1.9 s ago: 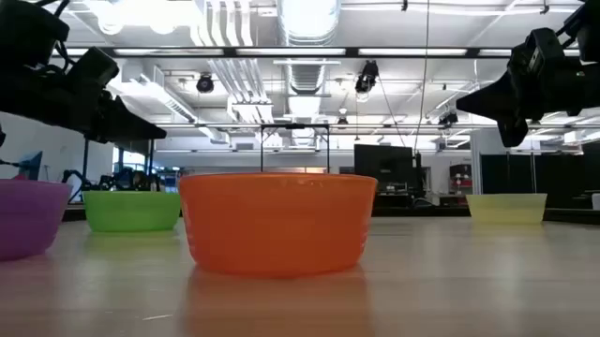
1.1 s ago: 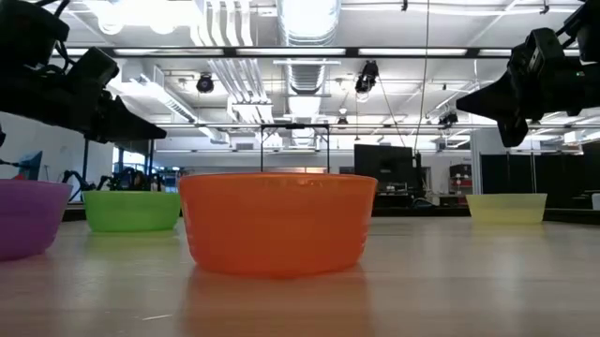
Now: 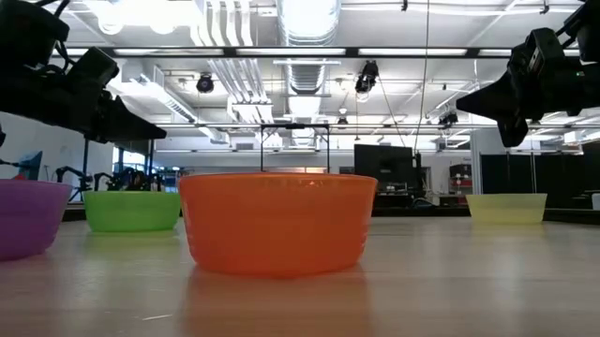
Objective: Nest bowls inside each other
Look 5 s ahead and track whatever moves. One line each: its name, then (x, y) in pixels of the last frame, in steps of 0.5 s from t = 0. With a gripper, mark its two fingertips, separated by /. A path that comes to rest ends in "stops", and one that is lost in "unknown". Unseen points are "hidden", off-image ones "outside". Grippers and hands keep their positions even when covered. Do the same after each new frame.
robot's left gripper: (161, 140)/(161, 140) (161, 140)/(161, 140) (161, 140)/(161, 140) (161, 140)/(161, 140) (161, 140)/(161, 140) (161, 140)/(161, 140) (161, 140)/(161, 140) (161, 140)/(161, 140) (161, 140)/(161, 140) (163, 133)/(163, 133) (166, 126)/(166, 126)
robot's right gripper: (455, 105)/(455, 105) (455, 105)/(455, 105) (455, 105)/(455, 105) (455, 105)/(455, 105) (455, 105)/(455, 105) (455, 105)/(455, 105) (455, 105)/(455, 105) (455, 105)/(455, 105) (455, 105)/(455, 105) (454, 82)/(454, 82) (454, 73)/(454, 73)

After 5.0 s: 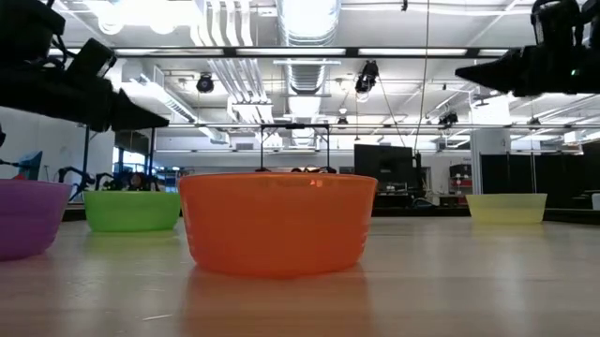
robot's left gripper: (166, 126)/(166, 126) (165, 38)/(165, 38) outside outside outside outside outside outside outside outside outside
robot's right gripper: (454, 73)/(454, 73) outside outside outside outside outside outside outside outside outside (493, 95)/(493, 95)

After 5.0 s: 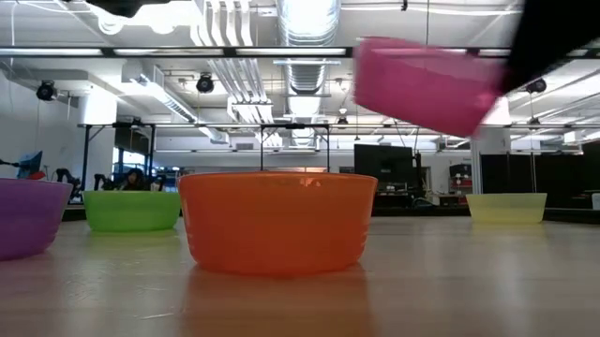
orange bowl: (277, 224) (277, 224) (277, 224) (277, 224) (277, 224) (277, 224) (262, 223) (266, 221) (273, 221) (285, 223) (286, 223)
pink bowl: (427, 86) (362, 124) (308, 129) (293, 74) (262, 60) (246, 118) (269, 141) (268, 174) (273, 196) (285, 201) (285, 205)
robot's right gripper: (493, 95)/(493, 95) (365, 113)/(365, 113) (330, 109)/(330, 109) (366, 54)/(366, 54) (345, 31)/(345, 31) (324, 101)/(324, 101) (340, 124)/(340, 124) (335, 131)/(335, 131) (346, 174)/(346, 174) (360, 162)/(337, 159) (372, 164)/(344, 162)

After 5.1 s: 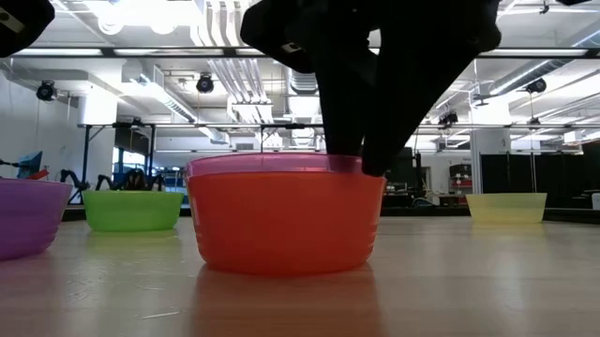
orange bowl: (286, 223) (282, 223) (314, 215) (323, 213) stops
pink bowl: (285, 206) (282, 207) (314, 207) (323, 206) stops
robot's right gripper: (367, 170)/(343, 167) (358, 200)/(352, 199) (354, 227)/(351, 226) (352, 227)/(350, 226) (360, 227)/(349, 224) (375, 113)/(368, 115) (492, 66)/(486, 70) (456, 101)/(460, 105) (470, 136)/(475, 137) (484, 180)/(488, 179) (480, 195)/(483, 193)

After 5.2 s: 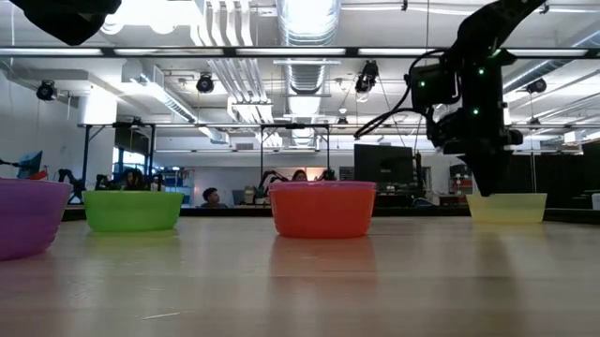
yellow bowl: (506, 208) (509, 208) (521, 200) (485, 144) (404, 41) (337, 75) (326, 130) (329, 144) (334, 166) (331, 189) (324, 194)
robot's left gripper: (114, 1)/(114, 1) (114, 1)/(114, 1) (114, 1)/(114, 1) outside outside outside outside outside outside outside outside
robot's right gripper: (483, 198)/(486, 196) (496, 204)/(499, 203) (505, 198)/(505, 198) (481, 133)/(481, 133) (455, 30)/(455, 30) (375, 78)/(375, 78) (361, 125)/(361, 125) (365, 136)/(365, 136) (375, 148)/(375, 148) (375, 181)/(375, 181) (358, 166)/(352, 164)

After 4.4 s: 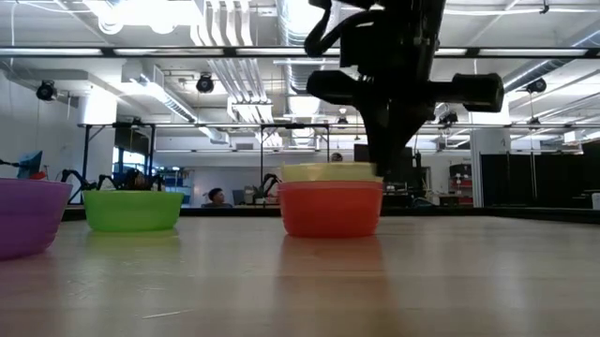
orange bowl: (331, 213) (325, 213) (319, 213) stops
pink bowl: (331, 206) (325, 206) (319, 206) stops
yellow bowl: (332, 188) (325, 193) (319, 198) stops
green bowl: (132, 211) (132, 211) (132, 211) (132, 211) (132, 211) (132, 211) (132, 211) (132, 211) (138, 207) (157, 174) (182, 105)
robot's left gripper: outside outside outside outside outside (154, 146)/(154, 146) (159, 157)/(153, 154) (143, 201)/(133, 201) (131, 205)/(129, 205) (137, 179)/(137, 179) (177, 91)/(177, 91)
robot's right gripper: (375, 174)/(375, 174) (361, 173)/(359, 172) (358, 158)/(348, 155) (394, 157)/(390, 157) (386, 92)/(387, 91) (413, 55)/(415, 55) (433, 92)/(435, 92) stops

